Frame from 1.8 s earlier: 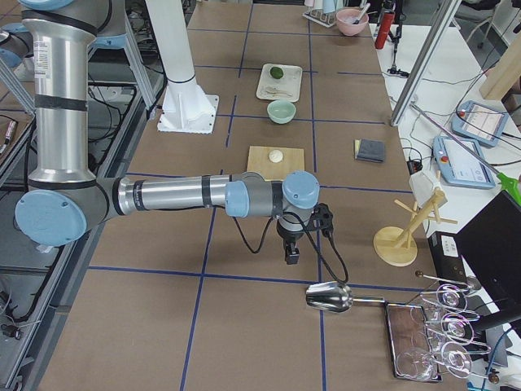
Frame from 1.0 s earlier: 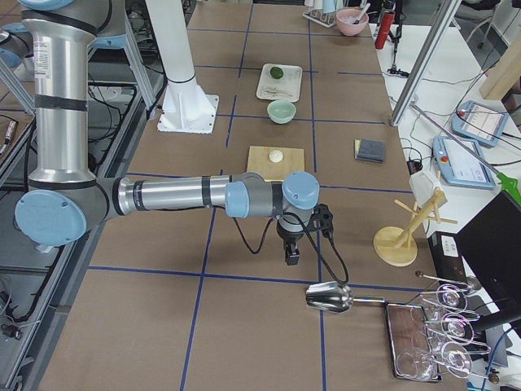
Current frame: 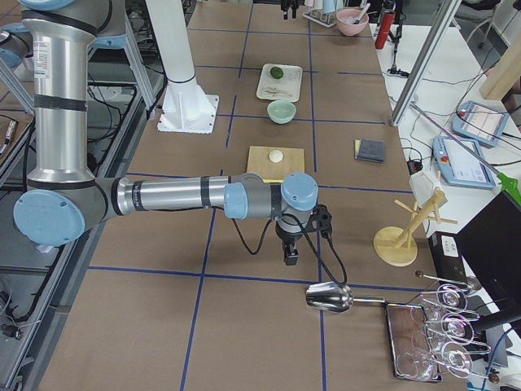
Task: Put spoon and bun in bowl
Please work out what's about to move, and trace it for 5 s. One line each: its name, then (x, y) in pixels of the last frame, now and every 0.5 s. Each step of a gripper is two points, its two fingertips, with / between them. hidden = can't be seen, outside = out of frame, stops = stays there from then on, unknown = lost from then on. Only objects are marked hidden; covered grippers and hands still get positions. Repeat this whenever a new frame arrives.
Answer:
white spoon: (278, 90) (278, 90) (278, 90) (278, 90) (278, 90) (278, 90) (278, 90) (278, 90) (281, 100) (286, 115) (286, 115)
robot's left gripper: (292, 21)/(284, 22) (288, 52)/(281, 53) (285, 78)/(280, 83) (287, 87)/(281, 94) (290, 90)/(285, 97) (288, 93)/(285, 97) (285, 94)/(283, 97) (283, 91)/(282, 93) (287, 99)/(286, 101) (289, 108)/(286, 111) (294, 101)/(288, 109)

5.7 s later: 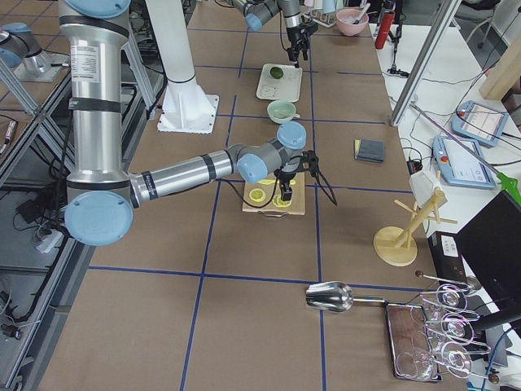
white round bun: hidden hidden (276, 156) (276, 156) (276, 156) (276, 155) (279, 136) (283, 117) (281, 108) stops
robot's left gripper: (305, 62)/(297, 69) (305, 49)/(297, 56) (305, 48)/(297, 55) (305, 48)/(297, 55) (305, 47)/(297, 54) (305, 45)/(297, 53) (304, 45)/(296, 53) (303, 44)/(295, 51) (301, 42)/(293, 50) (301, 42)/(293, 50) (302, 29)/(294, 37)
robot's right gripper: (279, 175)/(283, 196) (275, 143)/(277, 162) (276, 147)/(277, 164) (276, 147)/(276, 162) (273, 150)/(273, 164) (272, 155)/(273, 161) (274, 150)/(274, 152) (279, 124)/(279, 126) (282, 103)/(281, 107) (281, 98)/(279, 109) (282, 108)/(278, 124)

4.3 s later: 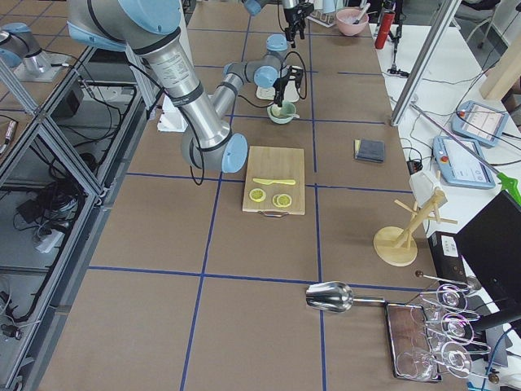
robot's left gripper: (301, 42)/(293, 50) (301, 39)/(293, 47) (300, 13)/(292, 19) (298, 2)/(291, 8) outside/(290, 5) outside/(284, 0) outside/(282, 1) outside/(284, 2) outside/(284, 2) outside/(280, 3) outside/(280, 2)
robot's right gripper: (281, 101)/(279, 108) (283, 99)/(279, 112) (280, 128)/(277, 144) (280, 172)/(282, 192) (279, 223)/(286, 248) (286, 235)/(293, 262) stops

